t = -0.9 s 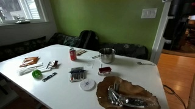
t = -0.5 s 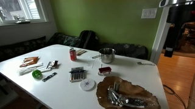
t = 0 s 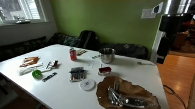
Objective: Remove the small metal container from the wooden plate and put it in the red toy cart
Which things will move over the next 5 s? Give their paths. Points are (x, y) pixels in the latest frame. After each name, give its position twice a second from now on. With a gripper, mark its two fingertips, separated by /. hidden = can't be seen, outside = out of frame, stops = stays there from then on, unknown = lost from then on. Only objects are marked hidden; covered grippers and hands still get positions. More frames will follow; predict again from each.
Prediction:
small metal container: (117, 86) (117, 86) (117, 86) (117, 86) (117, 86) (117, 86) (116, 84) (114, 80) (112, 76) (112, 75) (112, 75)
gripper: (164, 54)/(159, 63) (152, 56)/(144, 62) (134, 60)/(126, 66) (128, 67)/(120, 74) (122, 72)/(114, 80) (121, 78)/(113, 86) (118, 81)/(110, 88) (116, 84)/(113, 88) (114, 77)/(110, 79) (113, 71)/(110, 73) (114, 71)/(110, 73)

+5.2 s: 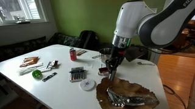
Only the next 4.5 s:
small metal container: (112, 74) (108, 50) (108, 49) (113, 54) (112, 57) (110, 59) (108, 62) (107, 63) (106, 65) (106, 65)
gripper: (113, 71)/(110, 73) (108, 47)/(104, 47) (110, 45)/(106, 45) (115, 52)/(112, 53) (116, 54)/(112, 55) (114, 59)/(110, 59) (110, 59)/(107, 60) (109, 61)/(106, 62) (108, 62)/(104, 62) (108, 63)/(104, 63)

